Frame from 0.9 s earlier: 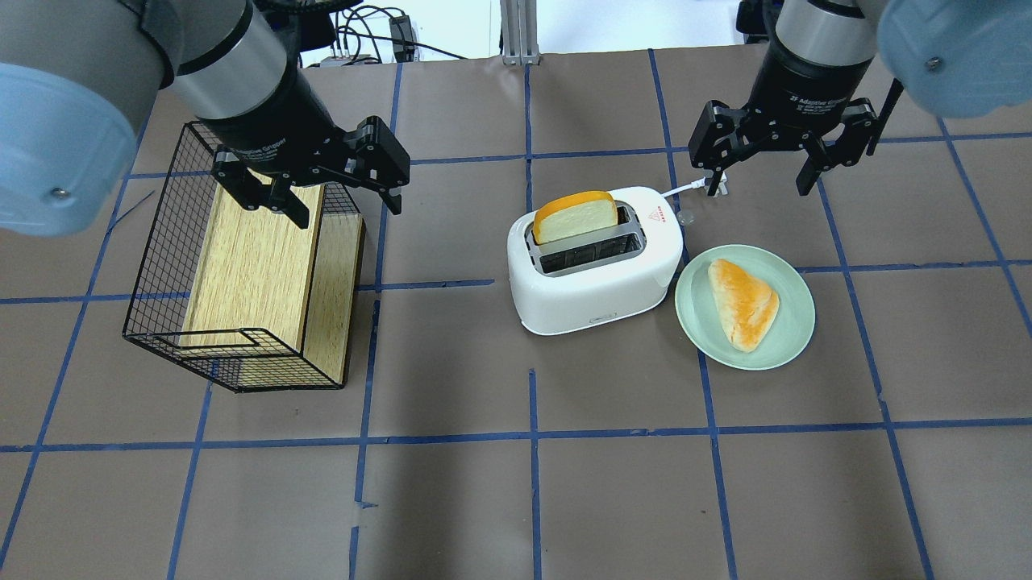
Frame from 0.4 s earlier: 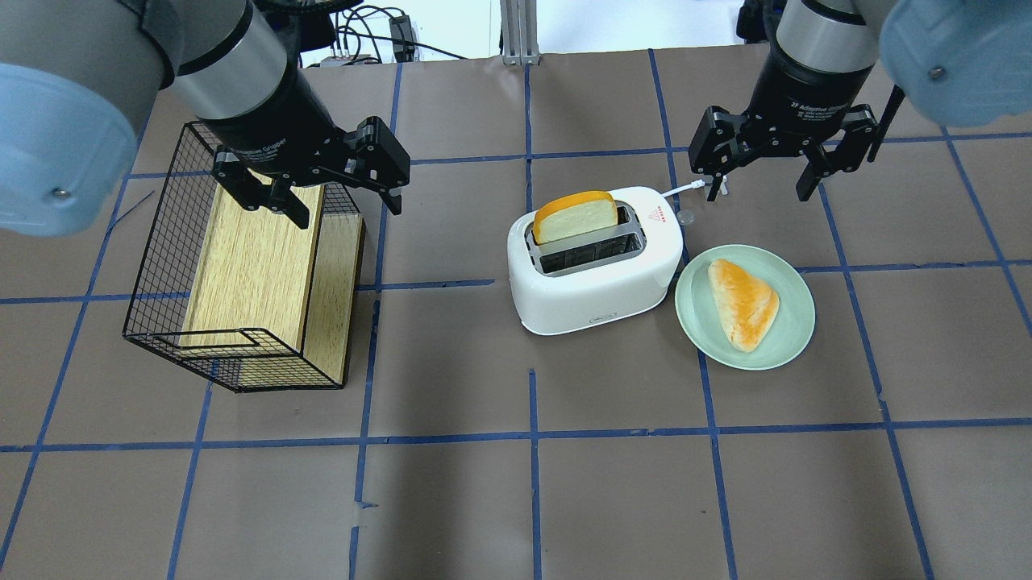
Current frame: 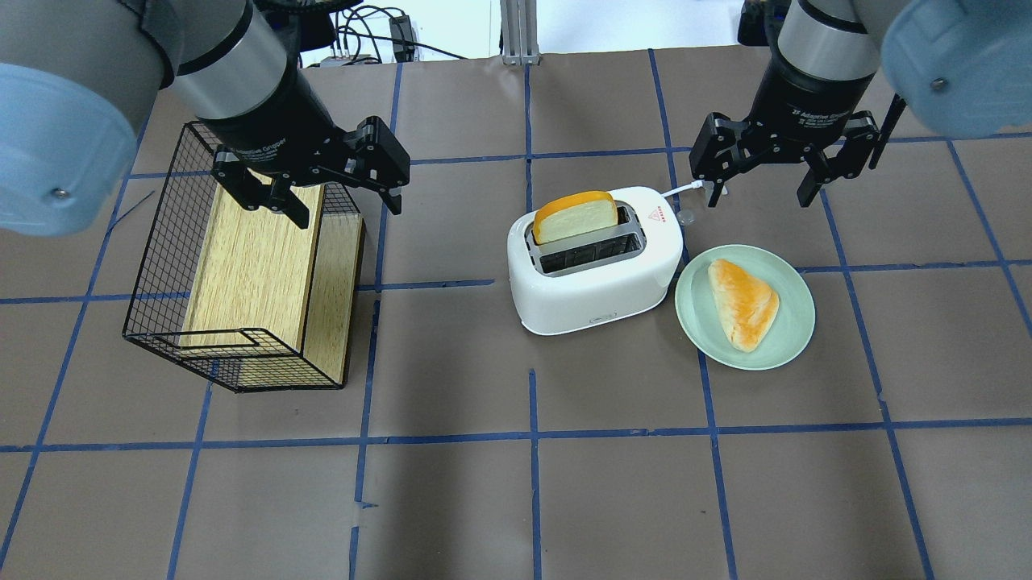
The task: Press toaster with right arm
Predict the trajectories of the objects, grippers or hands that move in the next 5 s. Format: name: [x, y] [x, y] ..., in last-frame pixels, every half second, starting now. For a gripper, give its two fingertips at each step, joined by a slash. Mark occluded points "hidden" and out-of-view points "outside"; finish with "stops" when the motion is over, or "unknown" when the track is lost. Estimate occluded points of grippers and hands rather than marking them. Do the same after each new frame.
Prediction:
right gripper: [711, 205]/[805, 205] [717, 196]/[784, 197] [743, 151]/[759, 153] [731, 147]/[737, 150] [717, 170]/[722, 173] [706, 197]/[709, 200] [701, 211]/[704, 214] [695, 217]/[698, 221] [691, 224]/[694, 229] [689, 232]/[692, 237] [688, 232]/[691, 237]

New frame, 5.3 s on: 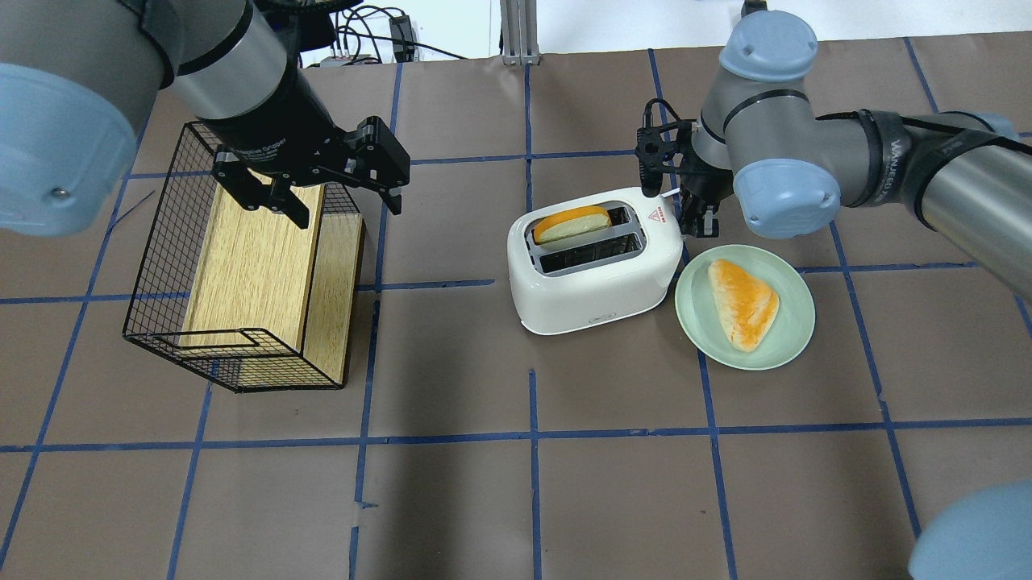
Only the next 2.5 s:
right gripper: [687, 230]/[690, 235] [700, 204]/[704, 208] [714, 180]/[719, 183] [726, 181]/[745, 182] [711, 184]/[773, 182] [701, 185]/[790, 182]

